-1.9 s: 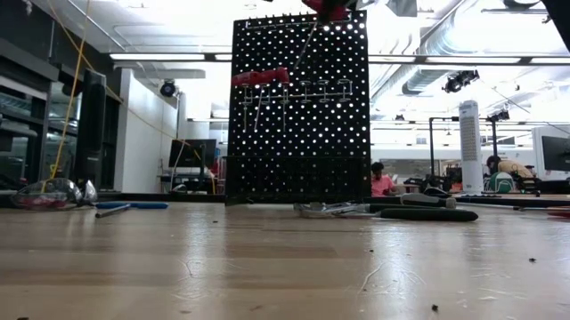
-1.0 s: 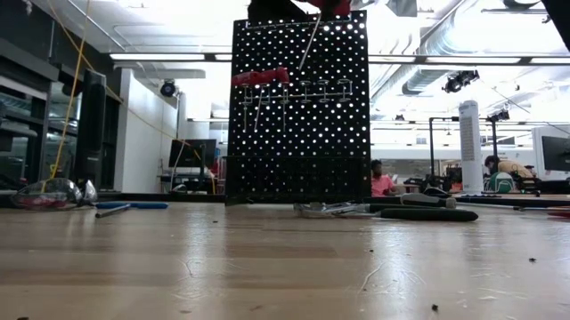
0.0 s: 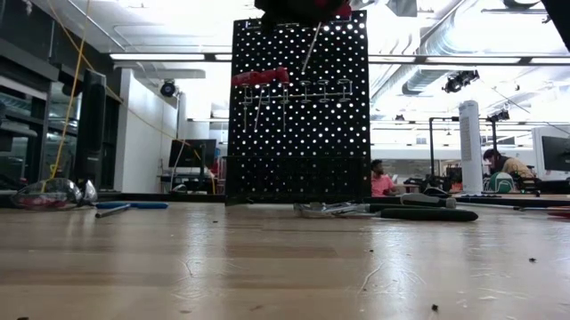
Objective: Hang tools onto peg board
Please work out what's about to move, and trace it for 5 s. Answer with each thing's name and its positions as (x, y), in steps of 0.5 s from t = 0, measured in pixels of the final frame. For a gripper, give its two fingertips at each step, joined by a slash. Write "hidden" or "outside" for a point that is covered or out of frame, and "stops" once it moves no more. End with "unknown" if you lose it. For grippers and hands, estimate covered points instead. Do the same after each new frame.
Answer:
red T-handle hex key: (323, 23) (325, 31) (335, 187) (321, 206) (321, 206) (317, 206) (312, 207) (308, 207) (298, 206) (278, 136) (269, 31)
robot's left gripper: (322, 15)/(322, 15) (321, 24)/(321, 24) (311, 39)/(311, 39) (305, 74)/(305, 74) (300, 135)/(300, 135) (337, 179)/(332, 186) (328, 181)/(323, 185) (328, 178)/(322, 181) (319, 210)/(315, 213) (316, 134)/(316, 134) outside
robot's right gripper: (325, 16)/(324, 19) (320, 9)/(317, 20) (329, 5)/(327, 14) outside/(341, 6) (364, 32)/(362, 44) outside outside outside outside outside outside

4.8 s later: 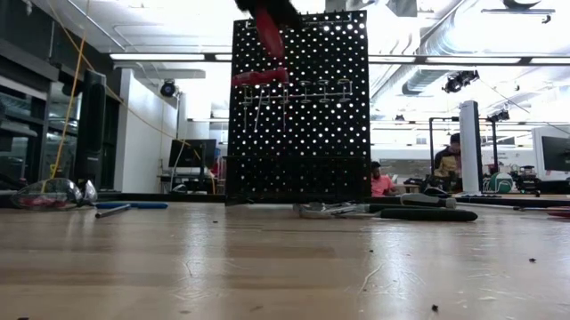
red T-handle hex key: (269, 31) hidden hidden hidden hidden hidden hidden hidden (390, 9) (350, 33) (338, 31)
robot's left gripper: (297, 6)/(297, 6) outside outside outside outside outside outside outside (292, 4)/outside (308, 30)/(308, 22) (320, 48)/(321, 41)
robot's right gripper: outside outside outside outside outside outside outside outside (394, 11)/(395, 14) (350, 24)/(350, 27) (340, 22)/(340, 25)

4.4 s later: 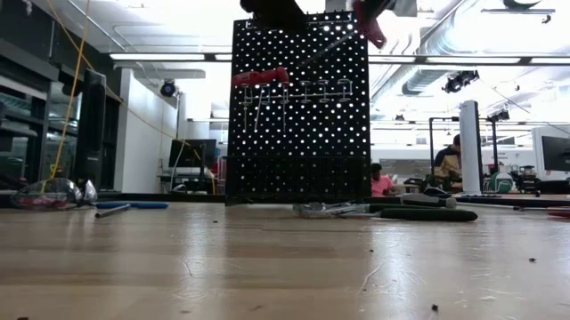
red T-handle hex key: (353, 33) (340, 32) (328, 30) (255, 123) (188, 198) (154, 204) (156, 198) (164, 166) (172, 135) (177, 116) hidden
blue T-handle hex key: (127, 208) (127, 208) (127, 208) (127, 208) (127, 208) (127, 208) (126, 208) (120, 208) (114, 208) stops
robot's left gripper: (304, 24)/(305, 15) (317, 49)/(318, 41) (327, 34)/(328, 34) (306, 57)/(306, 57) (281, 83)/(281, 83) (192, 156)/(192, 156) (164, 176)/(161, 176) (143, 205)/(145, 205) (174, 174)/(174, 172) outside outside
robot's right gripper: (360, 26)/(360, 29) (340, 23)/(340, 26) (340, 22)/(340, 25) (334, 6)/(336, 22) (353, 6)/(354, 22) (356, 11)/(358, 25) (352, 10)/(355, 24) (343, 7)/(348, 23) (350, 9)/(354, 24) outside outside

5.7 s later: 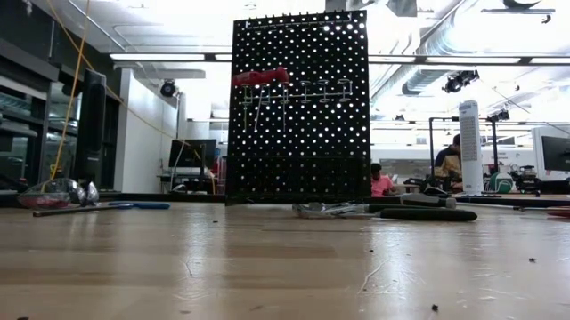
red T-handle hex key: hidden hidden hidden hidden (300, 21) (306, 39) (305, 49) (305, 71) (307, 90) stops
robot's left gripper: outside outside outside outside (230, 15)/outside (226, 19)/outside (225, 26)/outside (225, 28)/(228, 1) (220, 44)/(225, 19) (173, 125)/(183, 105) (205, 130)/(206, 113)
robot's right gripper: outside outside outside outside (296, 24)/(299, 25) (298, 29)/(302, 30) (297, 40)/(300, 41) (293, 54)/(302, 57) (289, 45)/(305, 50) (313, 12)/(328, 20) (393, 48)/(404, 60)

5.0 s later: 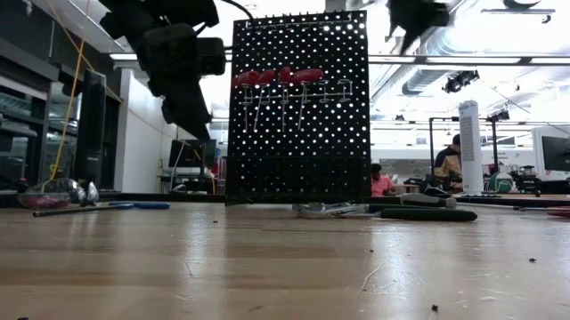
blue T-handle hex key: (110, 208) (110, 208) (110, 208) (110, 208) (112, 208) (126, 211) (149, 213) (134, 215) (86, 218) (171, 220) (212, 219)
robot's left gripper: (205, 130)/(206, 113) (200, 133)/(203, 115) (130, 157)/(133, 154) (106, 200)/(131, 199) (121, 214)/(125, 214) (141, 205)/(141, 205) (173, 177)/(173, 177) (169, 201)/(169, 201) (89, 208)/(89, 208) (183, 203)/(183, 203) (247, 167)/(247, 167)
robot's right gripper: (393, 48)/(404, 60) (560, 163)/outside (394, 152)/(417, 165) (389, 154)/(411, 167) (390, 154)/(412, 167) (397, 155)/(419, 168) (393, 152)/(413, 166) (372, 143)/(392, 159) (365, 132)/(385, 152) (306, 52)/(316, 86) (300, 131)/(300, 131)

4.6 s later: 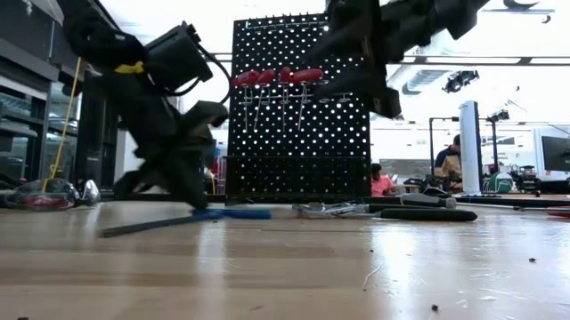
blue T-handle hex key: (195, 220) (216, 219) (216, 219) (219, 219) (230, 216) (244, 214) (237, 217) (231, 221) (227, 224) (225, 225) (231, 234)
robot's left gripper: (205, 199)/(205, 199) (248, 157)/(248, 157) (131, 193)/(131, 193) (153, 231)/(153, 231) (200, 205)/(200, 205) (246, 103)/(246, 103) (223, 150)/(223, 150) (233, 203)/(233, 203) (196, 216)/(196, 216) (200, 213)/(200, 213) (178, 207)/(178, 207)
robot's right gripper: (304, 70)/(313, 96) (294, 136)/(294, 137) (273, 177)/(273, 177) (273, 187)/(273, 187) (276, 213)/(276, 213) (267, 173)/(267, 173) (295, 138)/(295, 138) (284, 155)/(284, 155) (265, 186)/(265, 186) (271, 232)/(271, 232) (317, 252)/(317, 252)

